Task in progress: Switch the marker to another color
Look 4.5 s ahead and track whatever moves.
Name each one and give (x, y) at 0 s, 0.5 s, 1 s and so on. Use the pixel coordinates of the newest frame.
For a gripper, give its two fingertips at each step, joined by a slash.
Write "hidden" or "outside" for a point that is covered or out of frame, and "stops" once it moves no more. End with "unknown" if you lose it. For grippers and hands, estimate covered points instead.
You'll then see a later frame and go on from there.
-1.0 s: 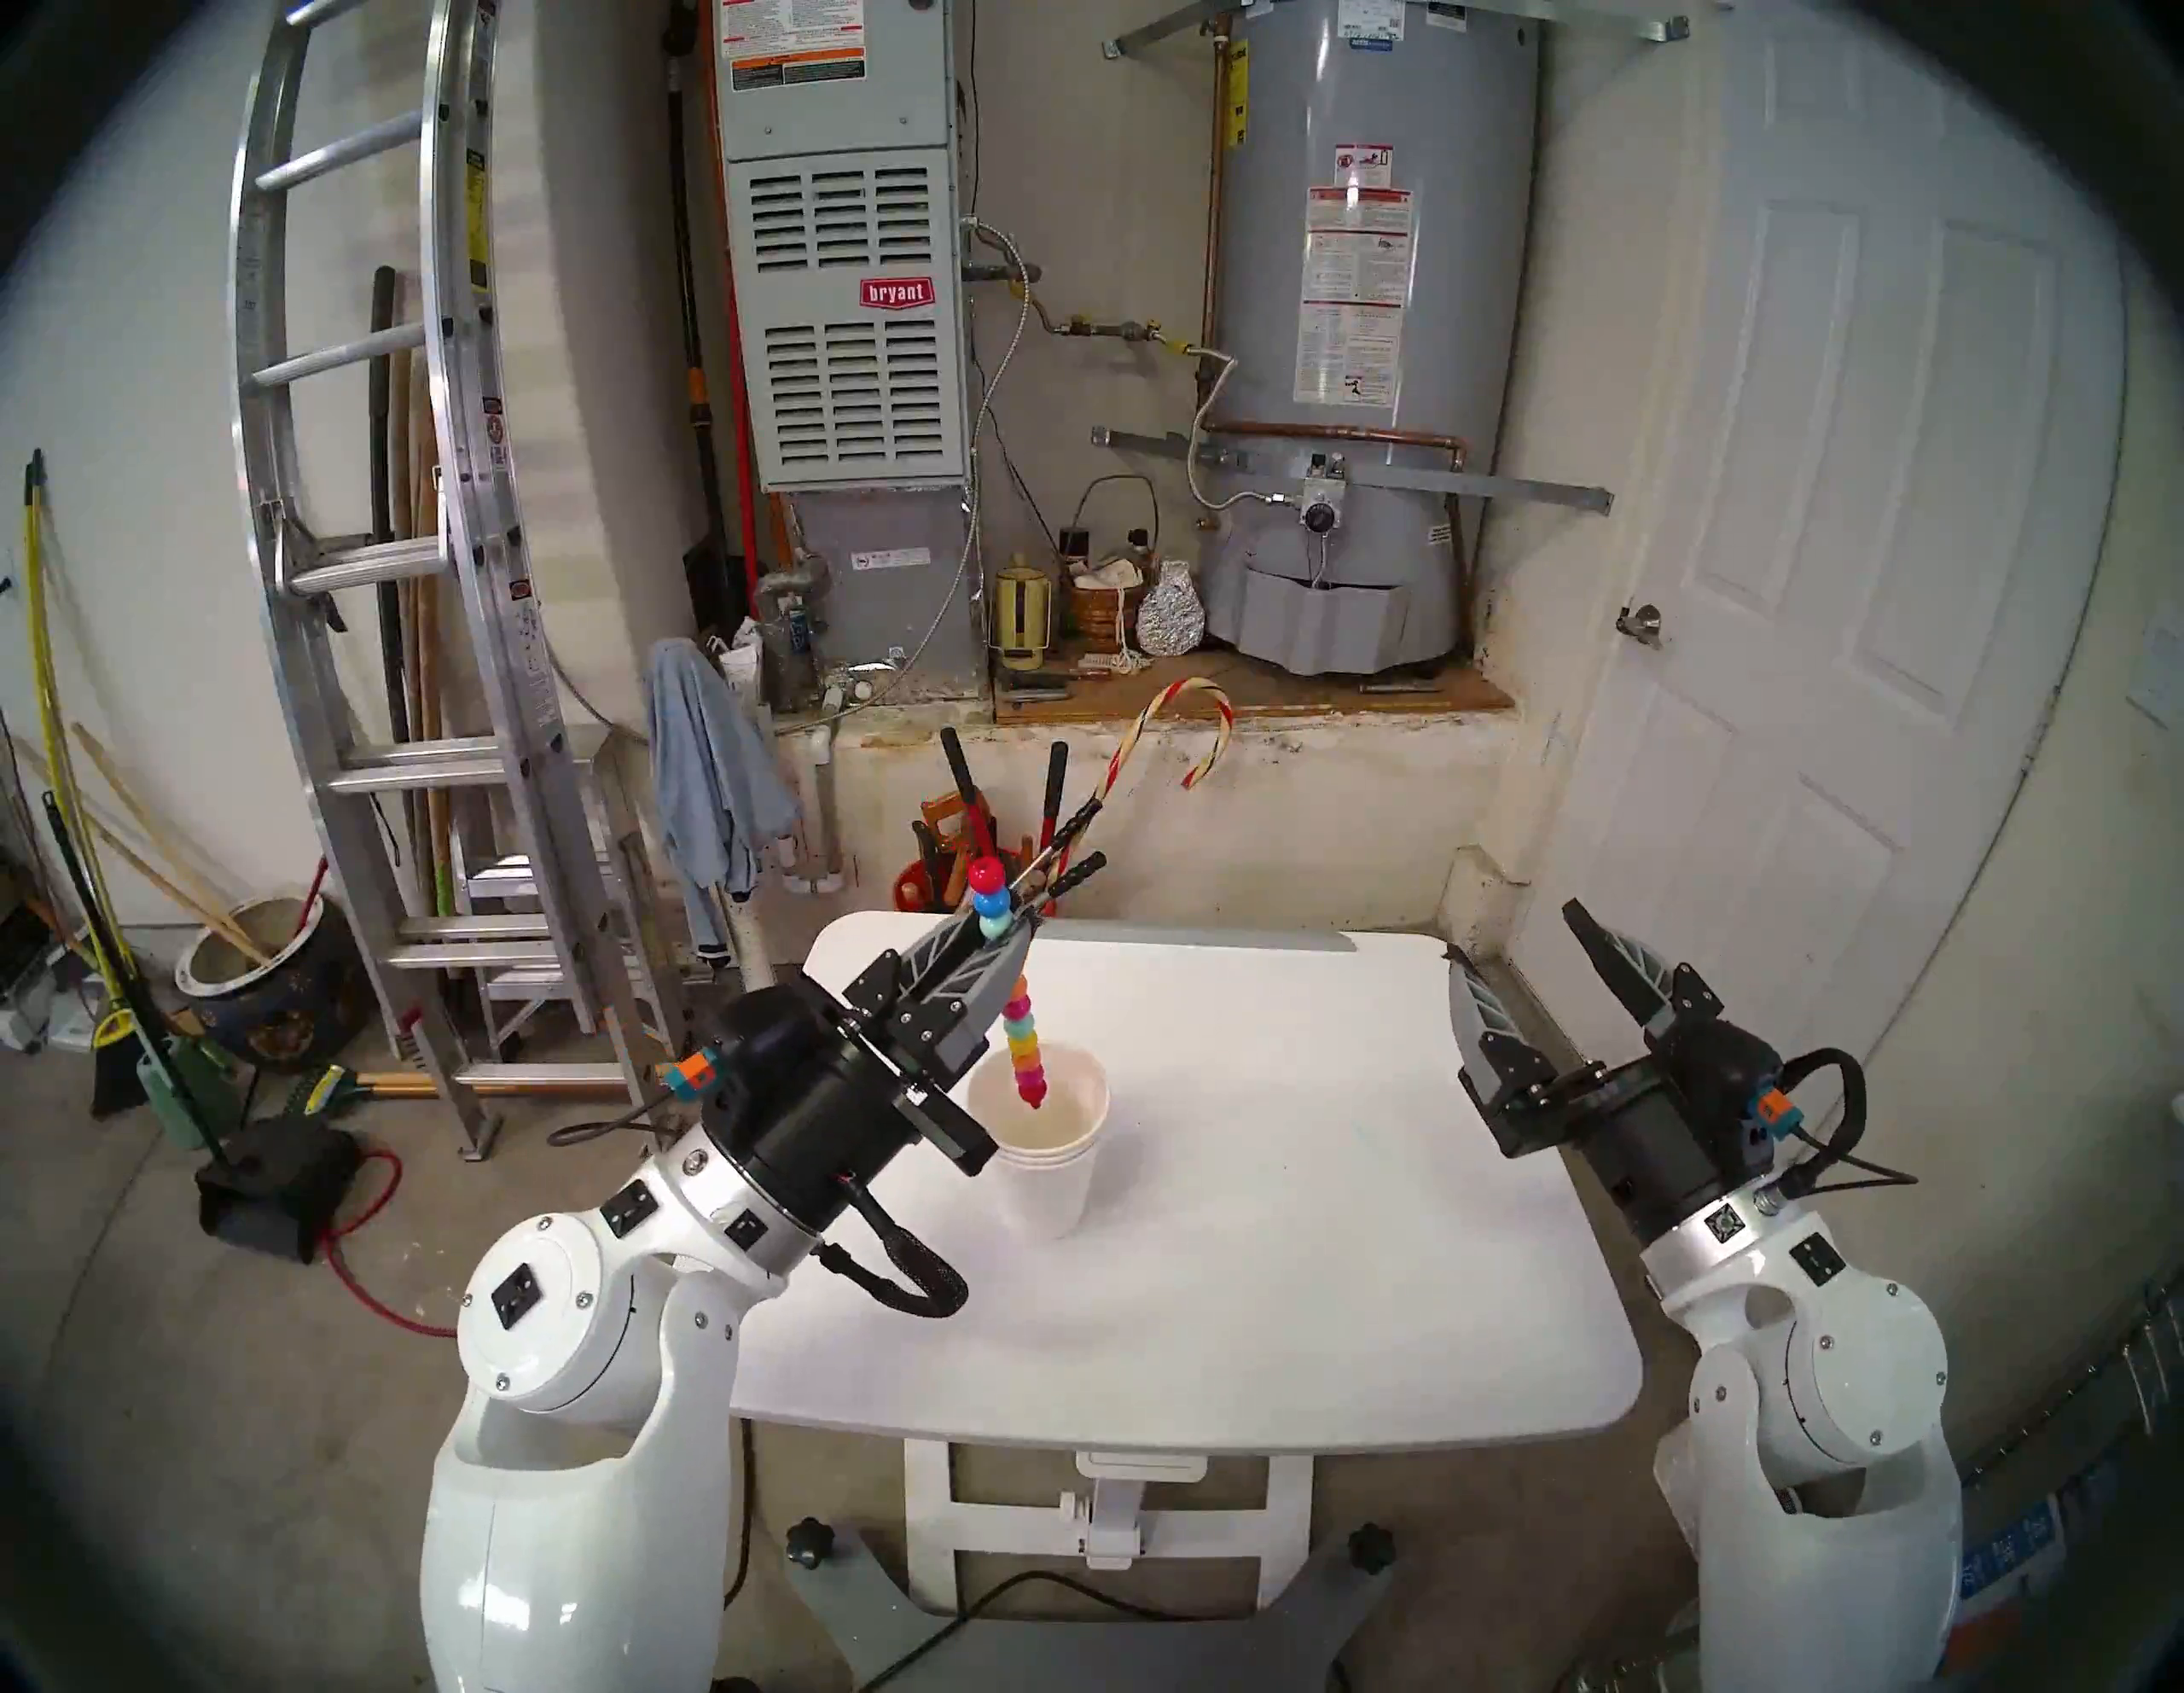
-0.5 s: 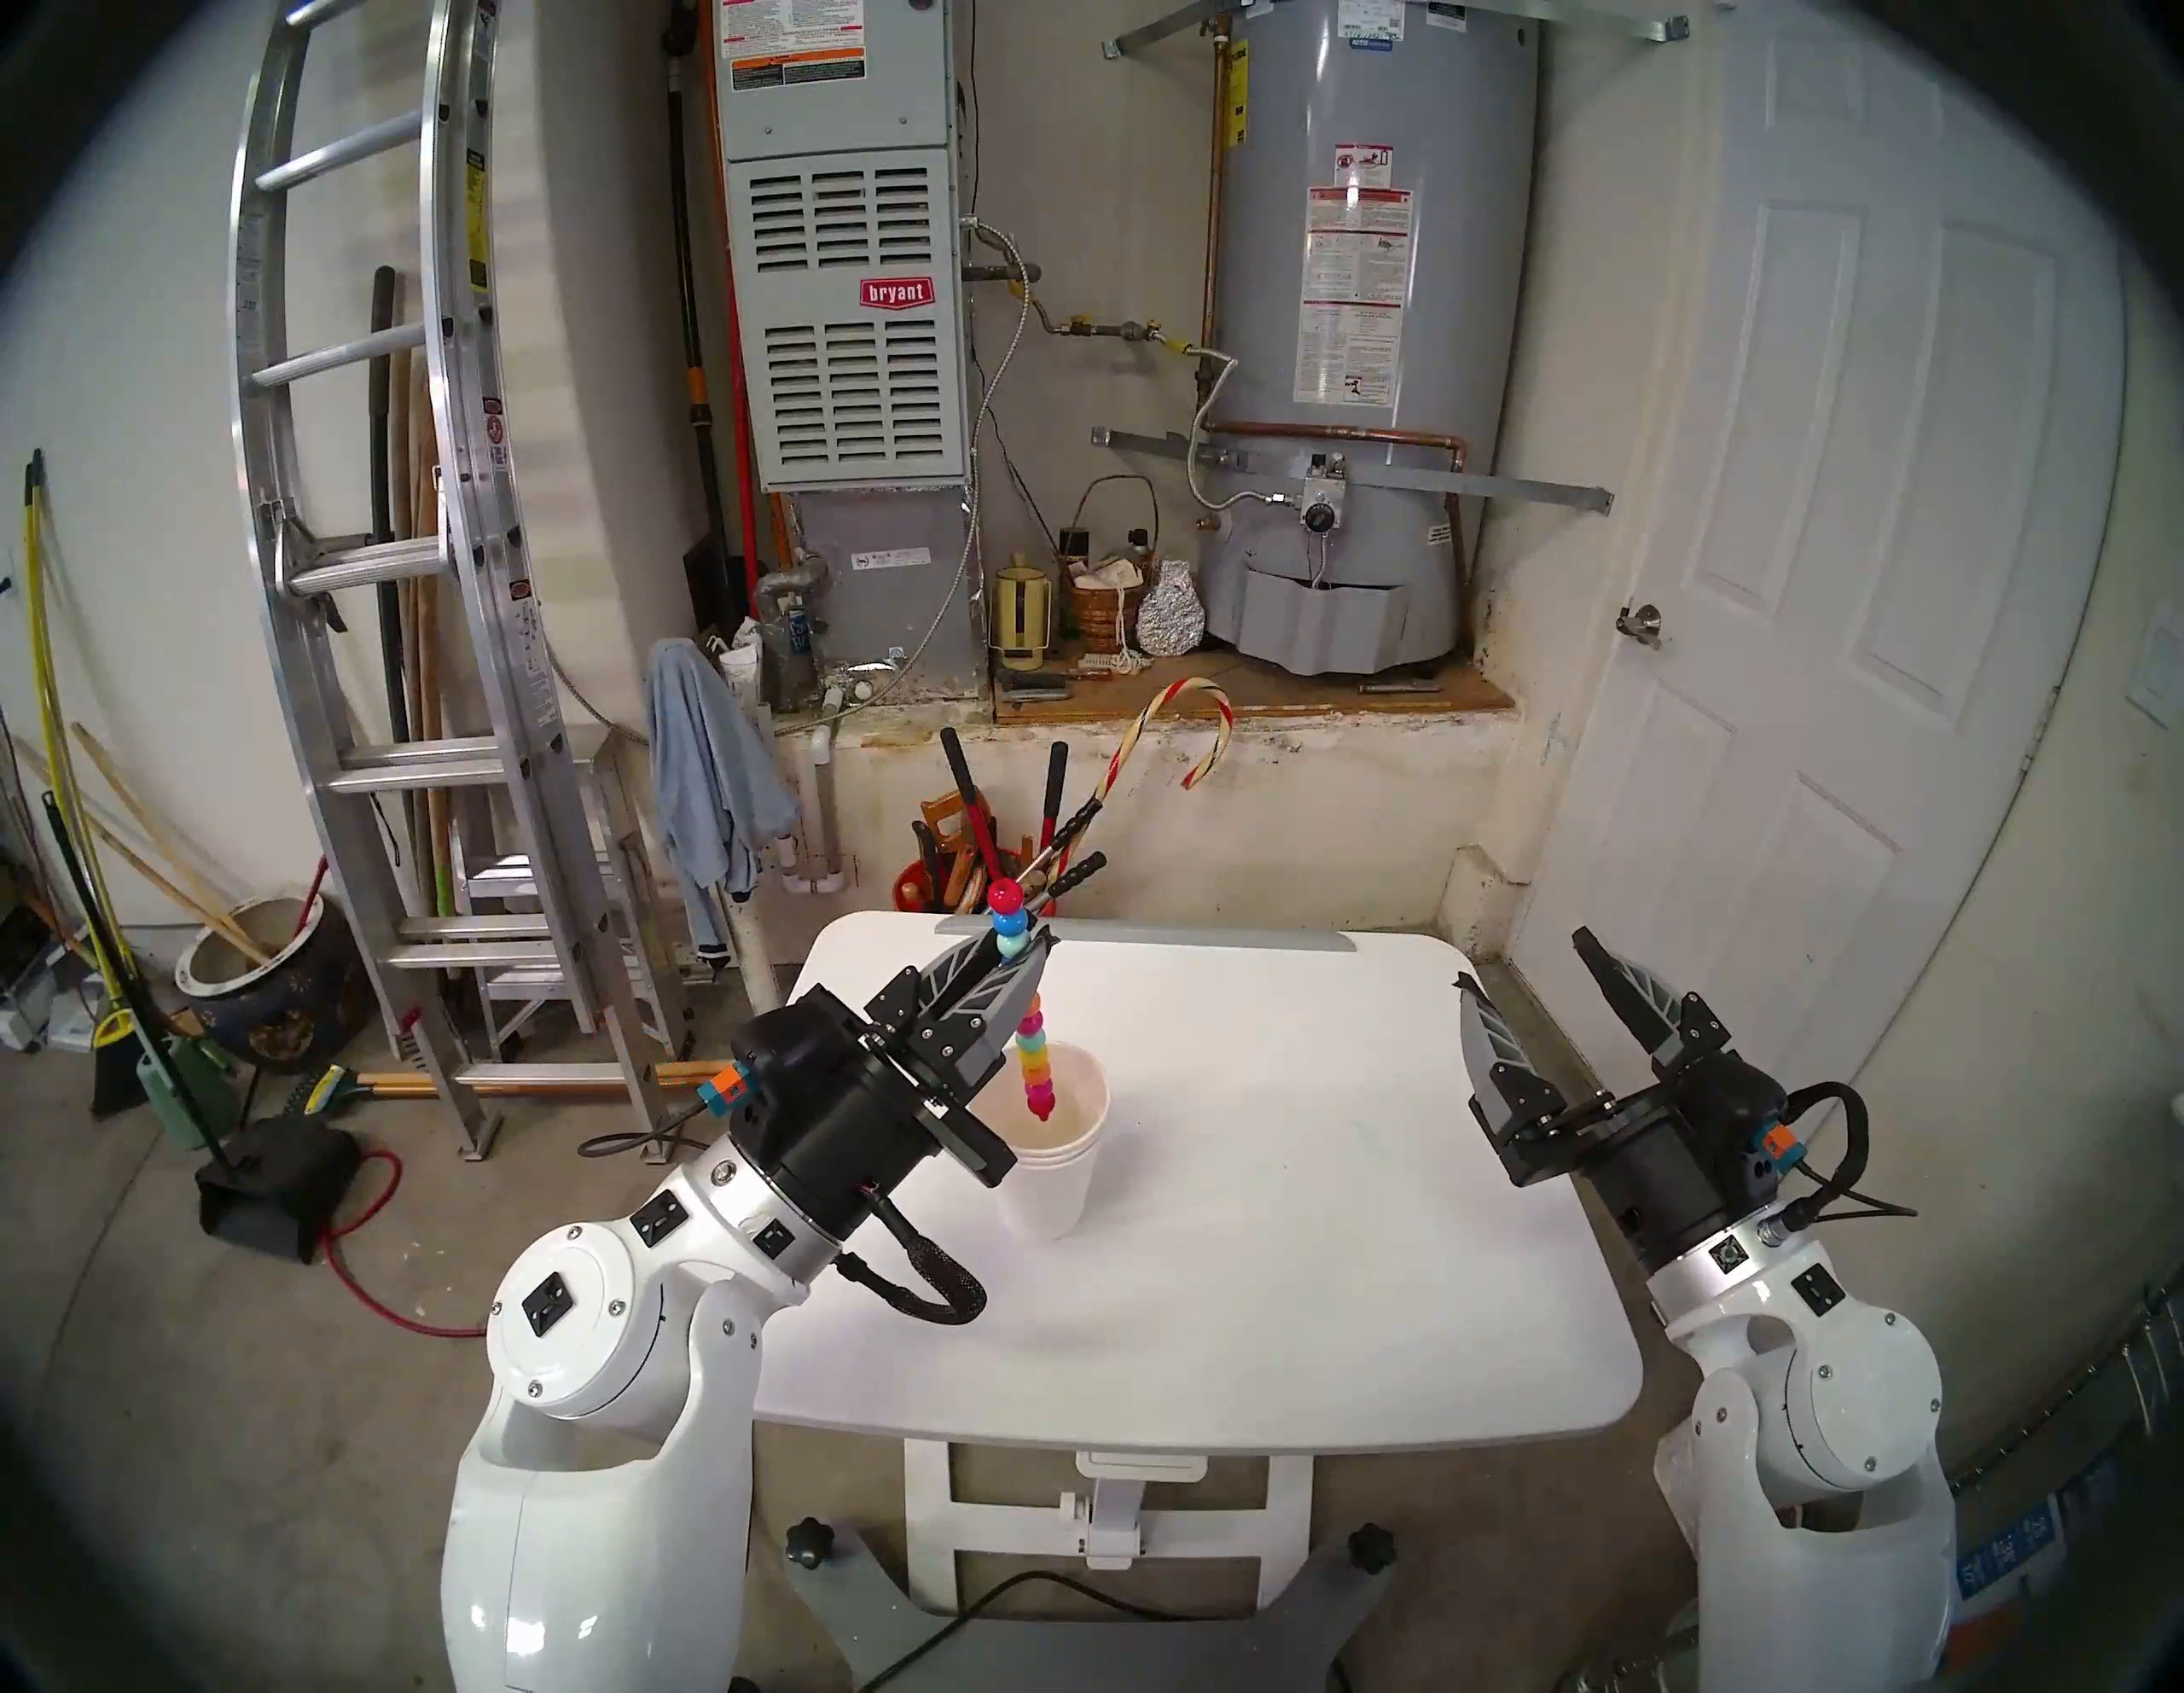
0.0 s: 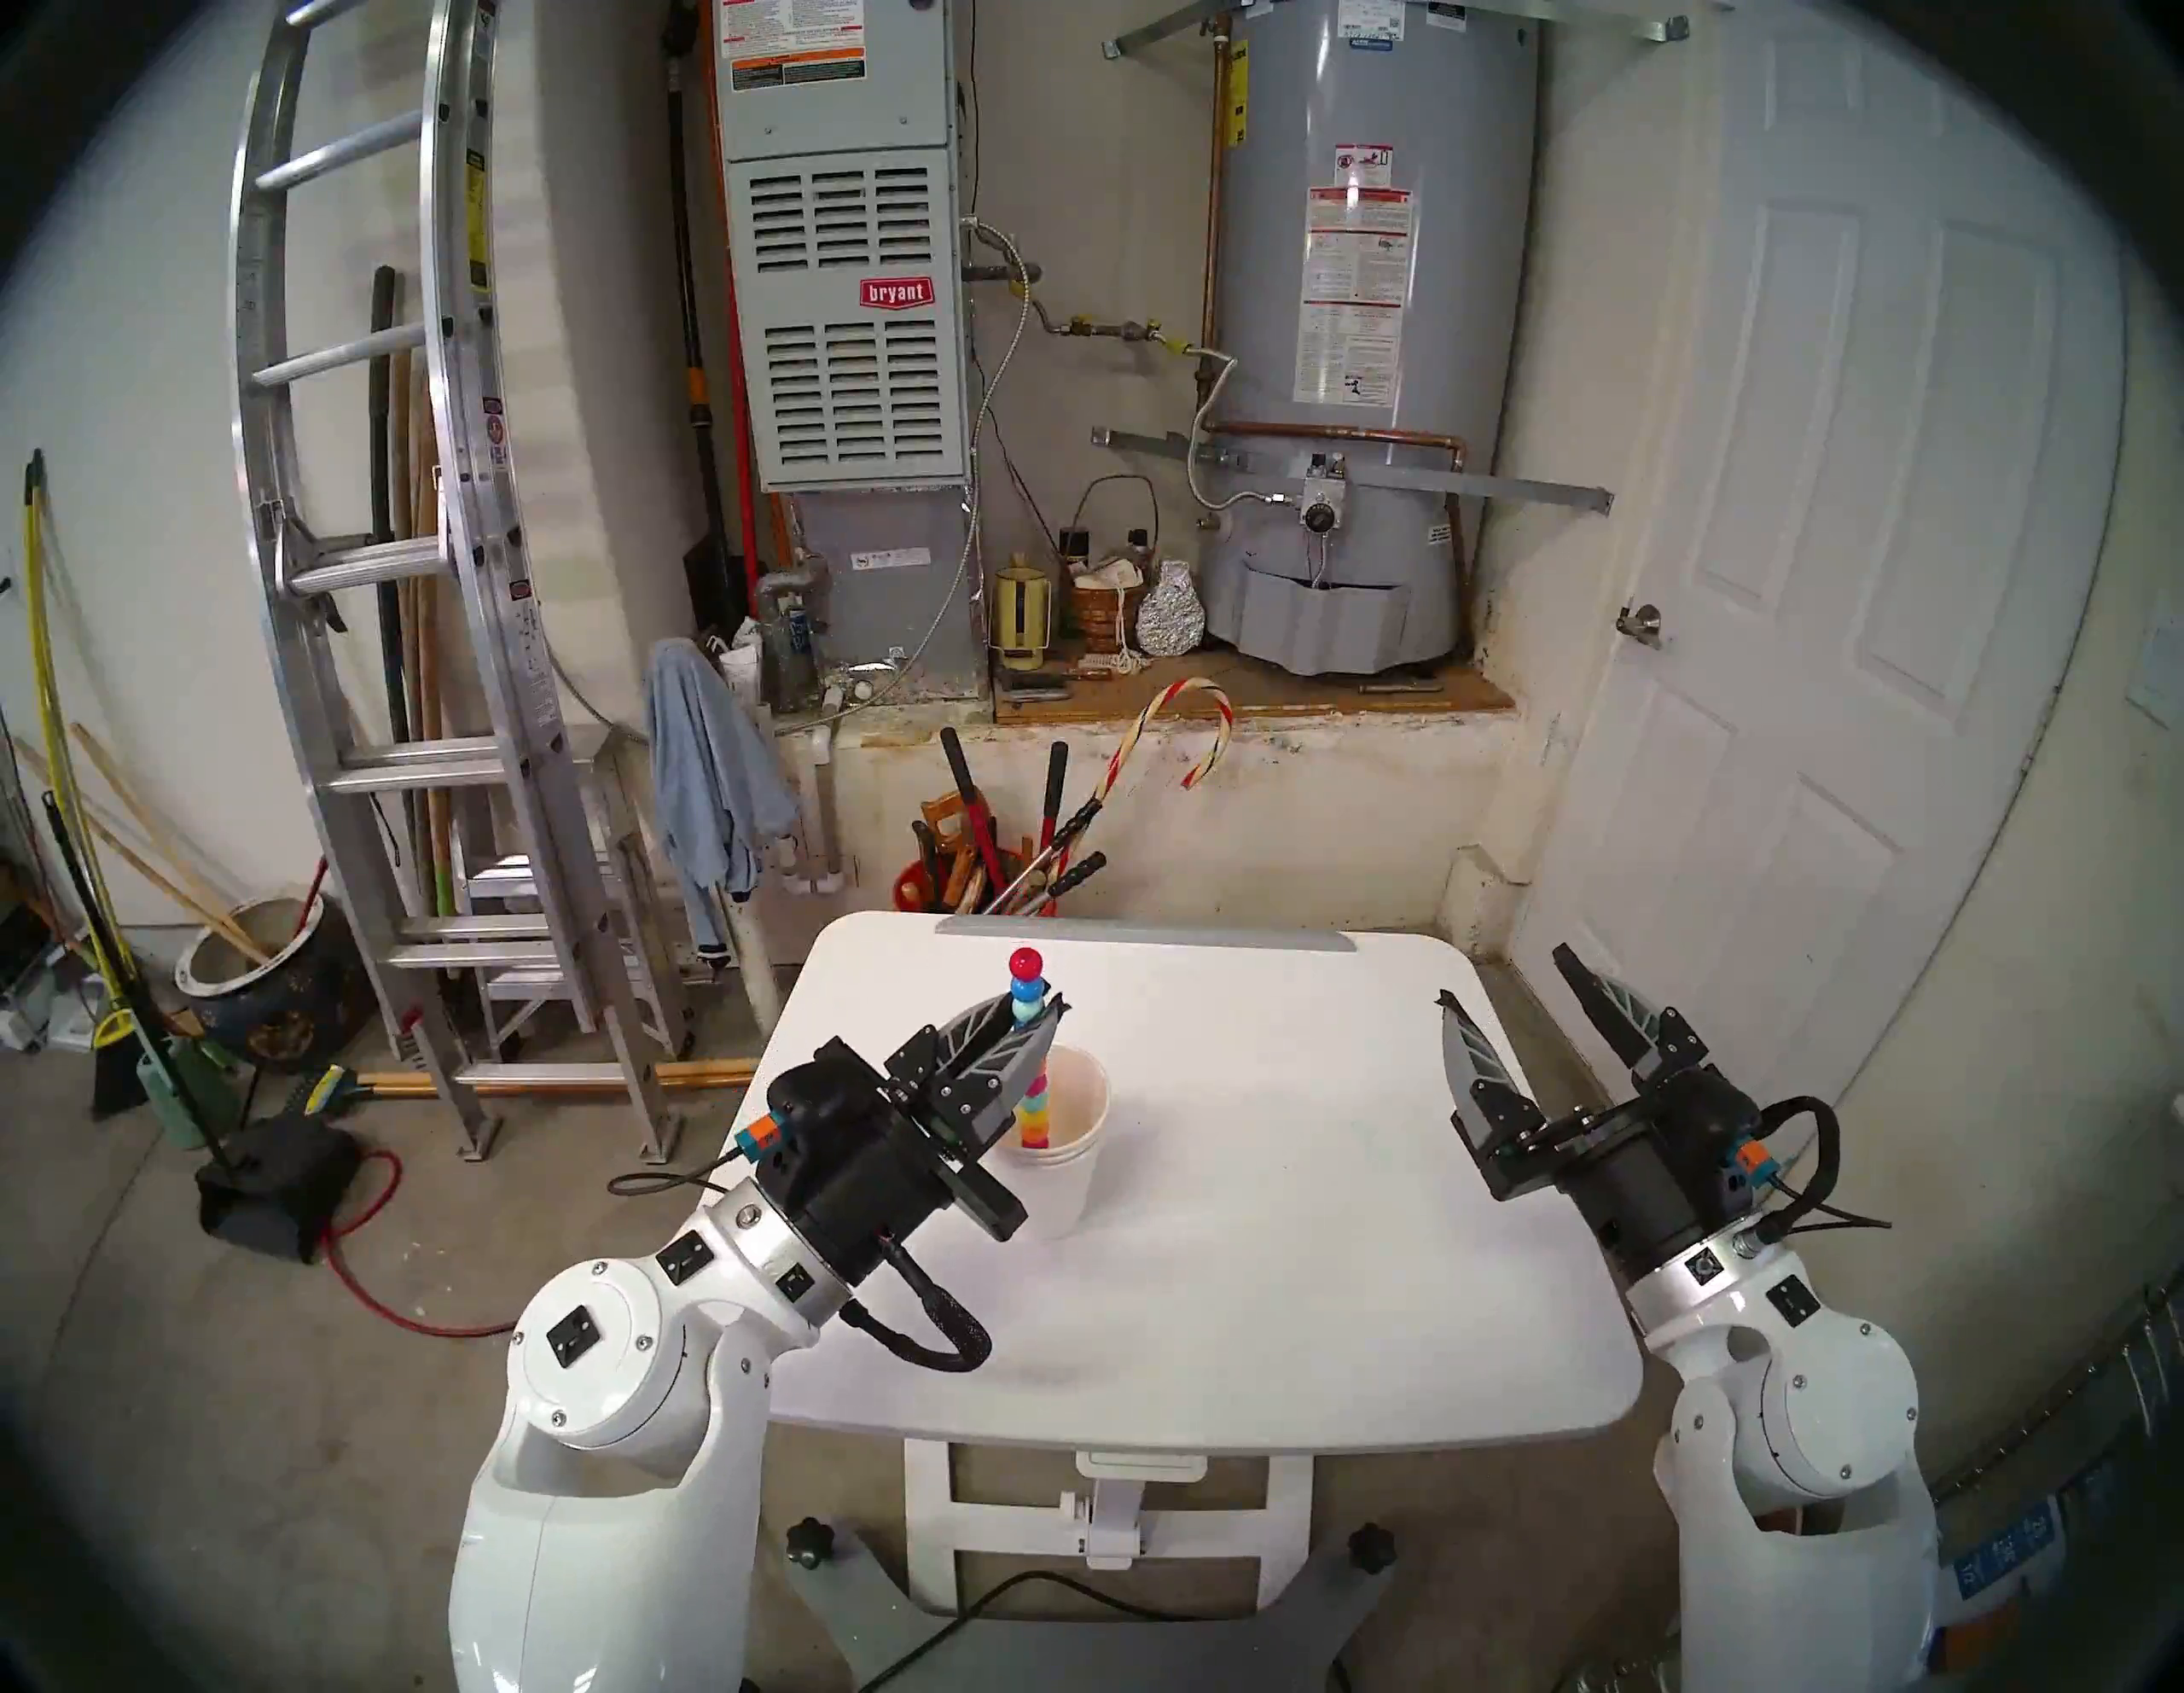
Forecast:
multicolored stackable marker: (1031, 1058) (1039, 1065) (1048, 1072) (1011, 1089) (984, 1103) stops
robot's left gripper: (1046, 983)/(1062, 994) (1054, 999)/(1070, 1009) (1059, 995)/(1083, 1010) (1045, 1001)/(1080, 1024) (1020, 995)/(1099, 1048) (987, 973)/(1086, 1037) (902, 926)/(1005, 989) (746, 837)/(860, 879) (709, 847)/(827, 862) (696, 863)/(818, 873)
robot's right gripper: (1558, 957)/(1449, 994) (1546, 972)/(1439, 1008) (1548, 974)/(1440, 1008) (1547, 974)/(1439, 1009) (1543, 974)/(1435, 1009) (1543, 977)/(1435, 1011) (1549, 976)/(1441, 1009) (1574, 955)/(1464, 975) (1627, 983)/(1521, 976) (1641, 964)/(1532, 956)

